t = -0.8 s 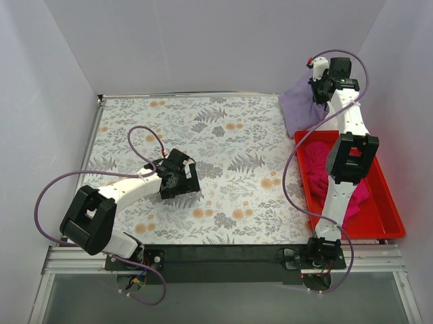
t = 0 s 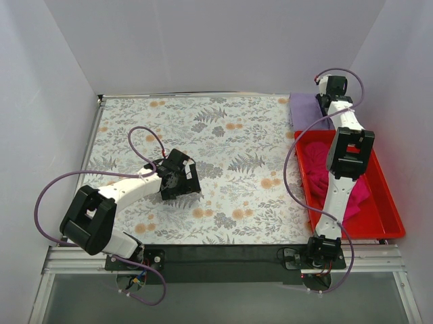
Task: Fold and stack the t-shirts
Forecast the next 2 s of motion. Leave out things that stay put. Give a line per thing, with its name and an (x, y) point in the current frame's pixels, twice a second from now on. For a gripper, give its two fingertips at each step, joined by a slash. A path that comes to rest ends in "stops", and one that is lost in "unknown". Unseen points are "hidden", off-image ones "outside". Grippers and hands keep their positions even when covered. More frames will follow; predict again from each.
robot's left gripper: (175, 198)/(198, 191) (176, 187)/(199, 180) (153, 160)/(177, 149) (120, 159)/(144, 149) (116, 160)/(137, 147)
robot's right gripper: (329, 114)/(337, 111) (335, 110)/(355, 106) (345, 94)/(381, 96) (338, 145)/(373, 152) (335, 146)/(370, 151)

